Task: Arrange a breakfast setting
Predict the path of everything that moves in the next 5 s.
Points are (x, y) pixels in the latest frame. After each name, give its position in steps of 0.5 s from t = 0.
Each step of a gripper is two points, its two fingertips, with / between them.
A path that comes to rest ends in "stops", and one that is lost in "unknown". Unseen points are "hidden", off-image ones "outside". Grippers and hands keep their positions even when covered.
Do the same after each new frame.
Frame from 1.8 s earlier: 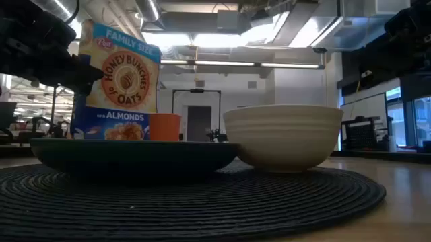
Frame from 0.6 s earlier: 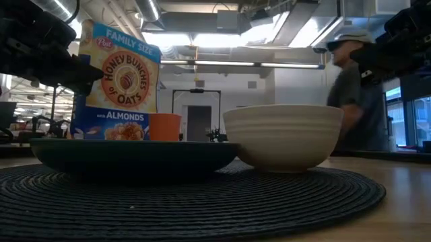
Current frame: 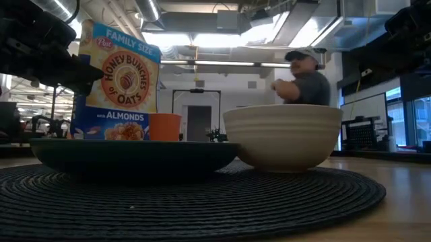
Honey Bunches of Oats cereal box: (116, 94) (116, 94) (116, 94) (116, 94) (116, 94) (116, 94) (116, 94) (116, 94) (114, 94) (112, 94) (118, 83)
left gripper: (104, 73)/(101, 76) (104, 73)/(101, 76) outside outside outside outside (70, 26)/(78, 22) (68, 58)/(77, 49) (75, 62)/(79, 56) (83, 66)/(81, 64) (90, 69)/(82, 70)
right gripper: (343, 55)/(345, 58) (335, 53)/(337, 56) (336, 47)/(336, 56) (337, 40)/(334, 57) (337, 35)/(333, 57) (337, 37)/(333, 58) (335, 45)/(333, 65) (334, 51)/(333, 70) (334, 48)/(333, 67) (335, 45)/(333, 65) (336, 42)/(333, 63)

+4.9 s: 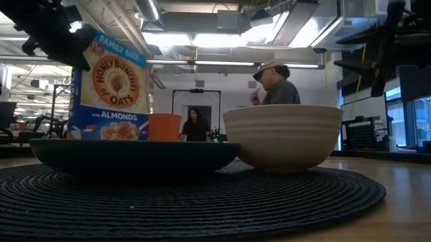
Honey Bunches of Oats cereal box: (110, 93) (151, 40) (189, 12) (220, 16) (235, 13) (236, 9) (242, 0) (240, 0) (232, 0) (218, 0) (172, 2)

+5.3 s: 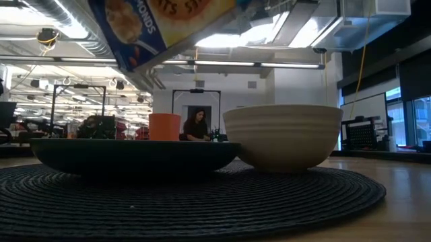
Honey Bunches of Oats cereal box: (168, 5) (199, 3) (208, 12) (217, 21) (222, 34) (226, 37) (230, 39) (229, 38) (230, 38) (230, 37) (217, 24)

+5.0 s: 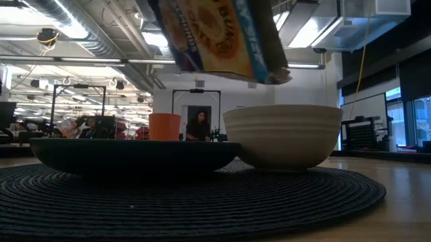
Honey Bunches of Oats cereal box: (217, 24) (205, 9) (189, 2) (172, 0) hidden hidden hidden hidden (184, 6) (144, 35) (118, 74)
left gripper: outside outside outside outside outside outside outside outside outside (120, 34)/(111, 36) (113, 62)/(105, 63)

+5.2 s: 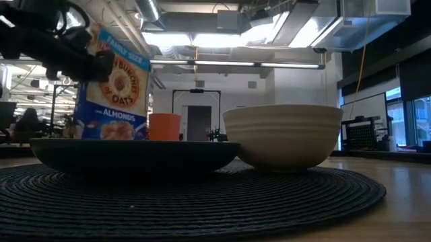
left gripper: (109, 80)/(101, 80) (115, 83)/(100, 82) (119, 57)/(100, 57) outside outside outside outside outside outside outside outside

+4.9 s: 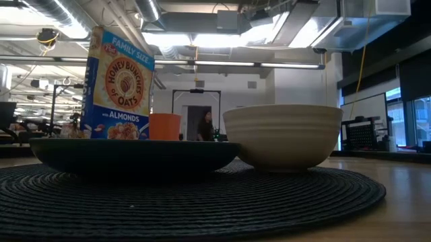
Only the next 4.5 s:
brown bagel: hidden hidden hidden hidden hidden (124, 83) (122, 103) (121, 122) hidden hidden
left gripper: outside outside outside outside outside (109, 78)/(114, 69) (104, 92)/(113, 85) (93, 101)/(111, 96) (85, 72)/(110, 67) (131, 24)/(135, 22)

